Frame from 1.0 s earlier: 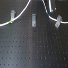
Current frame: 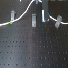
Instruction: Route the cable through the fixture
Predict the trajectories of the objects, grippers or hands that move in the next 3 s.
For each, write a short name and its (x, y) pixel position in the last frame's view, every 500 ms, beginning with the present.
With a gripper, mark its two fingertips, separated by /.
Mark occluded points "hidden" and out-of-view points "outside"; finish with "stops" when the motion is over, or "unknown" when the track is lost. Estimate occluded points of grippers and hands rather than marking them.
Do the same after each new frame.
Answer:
white cable with colored tape: (28, 8) (30, 7) (31, 9) (32, 12) (33, 13) (33, 14) (33, 15)
robot gripper: (37, 3)/(37, 1) (35, 8)/(35, 6) (33, 13)/(33, 11) (31, 15)/(31, 13) (30, 16)/(30, 14) (30, 18)/(30, 16) (31, 18)/(31, 16)

